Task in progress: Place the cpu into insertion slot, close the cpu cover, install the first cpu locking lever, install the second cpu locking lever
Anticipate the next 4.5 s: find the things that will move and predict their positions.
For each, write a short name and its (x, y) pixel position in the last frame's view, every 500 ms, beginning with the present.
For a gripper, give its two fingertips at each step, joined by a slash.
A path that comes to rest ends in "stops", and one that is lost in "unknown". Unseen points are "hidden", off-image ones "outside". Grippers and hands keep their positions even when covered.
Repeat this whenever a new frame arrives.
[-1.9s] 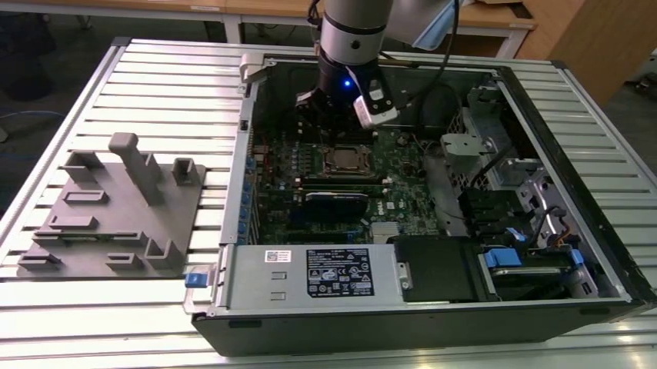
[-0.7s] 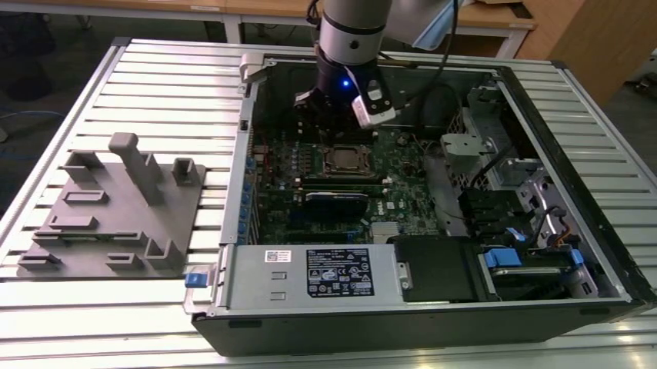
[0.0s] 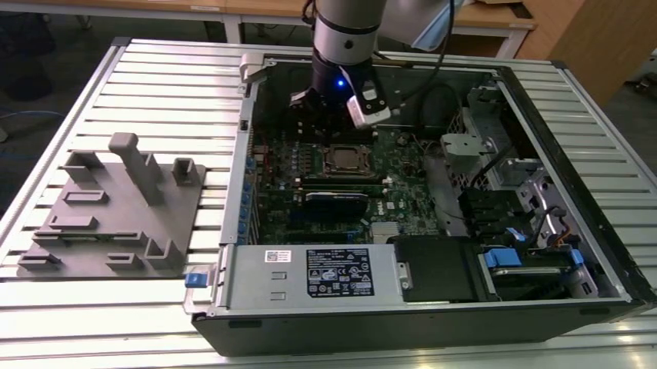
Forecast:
gripper: (326, 148)/(326, 148) (321, 148)/(321, 148) (318, 147)/(318, 147) (315, 143)/(315, 143) (313, 140)/(313, 140) (312, 138)/(312, 138) (311, 135)/(311, 135) stops

